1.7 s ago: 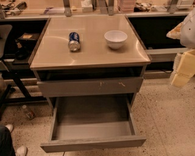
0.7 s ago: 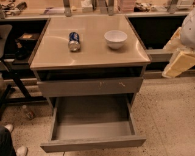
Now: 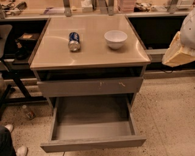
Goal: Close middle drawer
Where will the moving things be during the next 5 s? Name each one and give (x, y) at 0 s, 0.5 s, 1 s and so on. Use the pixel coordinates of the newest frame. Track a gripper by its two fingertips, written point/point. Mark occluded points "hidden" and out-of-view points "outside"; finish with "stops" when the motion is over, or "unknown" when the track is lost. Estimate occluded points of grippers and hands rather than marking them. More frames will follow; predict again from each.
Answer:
robot gripper: (163, 60)/(163, 63) (167, 67)/(167, 71) (172, 90)/(173, 94) (172, 105)/(174, 109) (169, 116)/(170, 119) (156, 127)/(157, 130) (147, 133)/(149, 137) (143, 139)/(145, 142) (140, 145)/(141, 148) (135, 149)/(136, 152) (129, 153)/(131, 155)

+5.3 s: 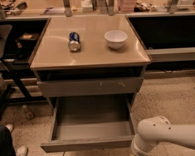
gray wooden drawer: (93, 123) (93, 123) (93, 123) (92, 121) (92, 119) (92, 117) (92, 115) (92, 114) (92, 114) (92, 109) (91, 107)
robot gripper: (129, 153)/(130, 155) (126, 150)/(127, 153) (121, 145)/(121, 148) (119, 144)/(119, 147) (117, 141)/(118, 144) (115, 139)/(116, 142) (114, 136)/(114, 139) (114, 135)/(115, 140) (115, 135)/(115, 140) (117, 128)/(113, 150) (117, 126)/(113, 151)

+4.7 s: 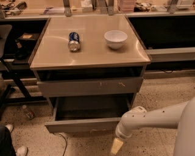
gray wooden drawer: (91, 108) (91, 107) (91, 106) (91, 106) (91, 106) (91, 106) (91, 105) (91, 104) (91, 102) stops
robot gripper: (118, 126)/(113, 154) (117, 127)/(113, 150) (117, 128)/(114, 147) (115, 134)/(114, 140) (113, 134)/(114, 138) (112, 131)/(112, 134) (111, 128)/(111, 131) (109, 124)/(110, 127) (108, 121)/(109, 124) (108, 120)/(109, 123) (108, 119)/(109, 123)

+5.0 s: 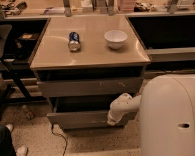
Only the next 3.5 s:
gray wooden drawer: (90, 101) (90, 97) stops
robot gripper: (108, 119)/(109, 123) (110, 113)/(107, 133) (110, 112)/(107, 133) (110, 113)/(107, 130) (109, 119)/(108, 124) (108, 117)/(109, 120) (109, 115)/(109, 118) (109, 114)/(110, 116)

